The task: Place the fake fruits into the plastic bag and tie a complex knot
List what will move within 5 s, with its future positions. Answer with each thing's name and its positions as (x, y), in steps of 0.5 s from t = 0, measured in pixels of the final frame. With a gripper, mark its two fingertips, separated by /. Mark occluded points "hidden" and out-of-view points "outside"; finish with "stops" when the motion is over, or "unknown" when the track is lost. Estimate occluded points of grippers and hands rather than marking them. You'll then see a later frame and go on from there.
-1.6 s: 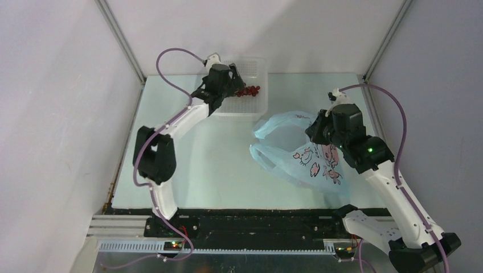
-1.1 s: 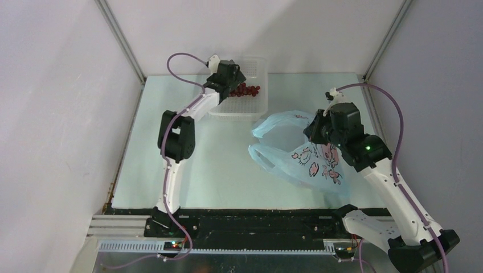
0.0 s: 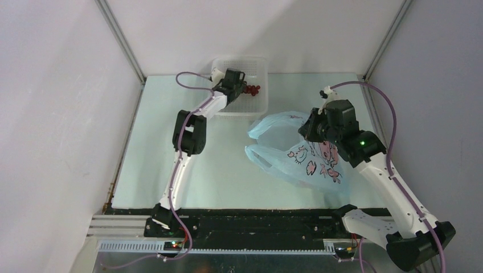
dark red grape bunch: (244, 91) (243, 84) (241, 77) (237, 69) (263, 106) (273, 129) (272, 143) (272, 149) (273, 150) (277, 153) (278, 154)
robot's left gripper: (236, 92)/(242, 84) (239, 89)/(239, 89) (238, 71)/(238, 71) (238, 68)/(238, 68) (261, 107)/(261, 107) (270, 134)/(270, 134) (273, 157)/(273, 157) (268, 157)/(268, 157) (272, 162)/(272, 162) (283, 153)/(285, 154) (258, 139)/(272, 160)
robot's right gripper: (300, 130)/(300, 130) (299, 130)/(299, 130) (299, 130)/(299, 130) (297, 129)/(297, 129) (291, 129)/(291, 129) (290, 130)/(290, 130) (290, 131)/(290, 131) (289, 132)/(289, 132) (284, 133)/(284, 133) stops

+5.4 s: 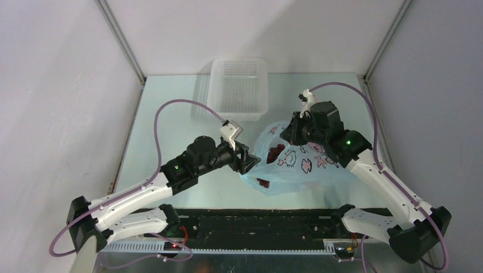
light blue printed plastic bag: (297, 159) (297, 159) (297, 159) (294, 159) (280, 156) (271, 157) (263, 161) (263, 158) (263, 156) (263, 154) (262, 150)
robot's left gripper: (249, 148)/(260, 158) (254, 152)/(261, 155) (257, 159)/(264, 161) (271, 165)/(271, 165) (249, 154)/(249, 154) (225, 150)/(225, 150) (219, 149)/(219, 149) (214, 149)/(214, 149) stops
robot's right gripper: (281, 135)/(281, 135) (280, 135)/(280, 135) (281, 135)/(281, 135) (279, 135)/(279, 135) (263, 126)/(263, 126) (231, 111)/(240, 105) (242, 146)/(253, 126) (237, 229)/(239, 206) (239, 230)/(241, 212) (237, 221)/(240, 203) (244, 194)/(244, 194)

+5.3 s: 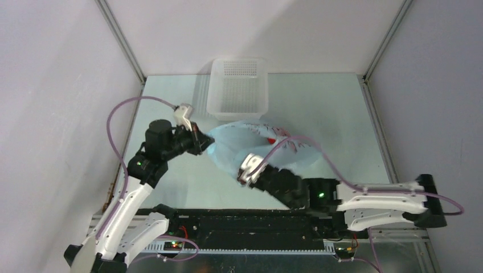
light blue printed plastic bag: (261, 149) (248, 148) (243, 147) (244, 146) (245, 147) (247, 149) (250, 152) (251, 154) (251, 157) stops
red fake fruit: (271, 142) (243, 154) (230, 159) (229, 158) (229, 159) hidden hidden hidden (234, 167) stops
robot's left gripper: (213, 139)/(213, 139) (211, 92)/(211, 92) (209, 115)/(221, 123) (204, 119)/(217, 134) (215, 117)/(224, 126) (216, 104)/(216, 104) (228, 121)/(228, 121) (228, 135)/(228, 135) (228, 138)/(228, 138) stops
robot's right gripper: (247, 163)/(247, 163) (281, 103)/(281, 103) (271, 121)/(271, 121) (274, 119)/(274, 119) (273, 120)/(273, 120) (283, 108)/(283, 108) (283, 120)/(300, 112) (262, 139)/(275, 112) (225, 140)/(227, 119) (226, 138)/(227, 123) (225, 135)/(225, 126)

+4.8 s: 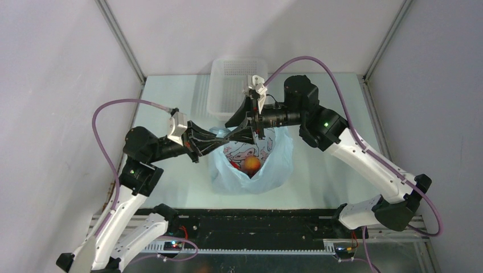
robot's left gripper: (229, 139)/(229, 139) (229, 139)/(229, 139) (209, 124)/(219, 151) (229, 115)/(234, 141) (242, 128)/(242, 149) (246, 144)/(246, 151) (243, 141)/(243, 141) (241, 141)/(241, 141) (241, 142)/(241, 142) (240, 104)/(247, 127) (277, 114)/(282, 137)
robot's right gripper: (225, 137)/(225, 125) (224, 132)/(224, 130) (225, 129)/(225, 129) (232, 128)/(232, 128) (234, 124)/(234, 124) (236, 113)/(236, 113) (249, 118)/(261, 95) (290, 136)/(296, 106) (282, 133)/(283, 115) (283, 121)/(283, 121) (280, 118)/(280, 118)

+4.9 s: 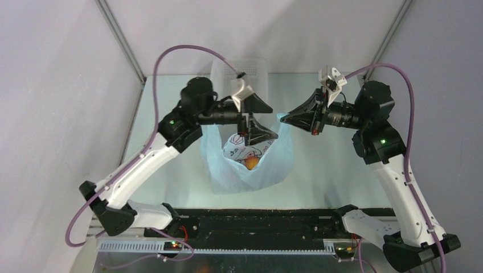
robot's left gripper: (273, 111)/(278, 135) (280, 119)/(284, 136) (285, 130)/(285, 130) (285, 130)/(285, 130) (285, 131)/(285, 131) (285, 128)/(285, 128) (271, 110)/(277, 131) (214, 111)/(225, 135) (211, 135)/(223, 153) (227, 143)/(227, 143) (239, 144)/(239, 144)
robot's right gripper: (281, 118)/(281, 118) (279, 117)/(279, 117) (277, 127)/(283, 108) (282, 144)/(285, 125) (274, 136)/(276, 126) (273, 135)/(273, 133) (274, 133)/(274, 133) (275, 132)/(275, 132) (275, 131)/(275, 131) (275, 134)/(275, 134) (266, 151)/(266, 151)

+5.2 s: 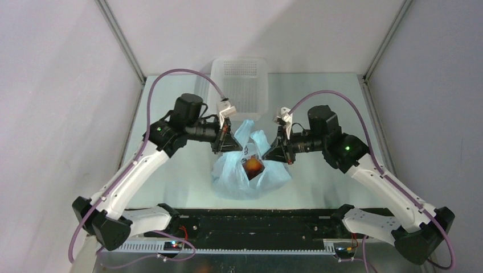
robot's left gripper: (242, 149)/(242, 149) (247, 163)/(247, 163) (248, 160)/(250, 170) (255, 157)/(256, 167) (259, 160)/(259, 160) (259, 160)/(259, 161) (256, 160)/(256, 162) (253, 161)/(253, 161) (251, 158)/(251, 158) stops
robot's right gripper: (262, 156)/(262, 156) (258, 165)/(258, 165) (259, 167)/(259, 167) (258, 167)/(258, 167) (263, 167)/(265, 153) (257, 146)/(262, 134) (252, 140)/(252, 140) (262, 140)/(262, 140) (257, 165)/(265, 148) (250, 172)/(267, 151) (259, 158)/(268, 150)

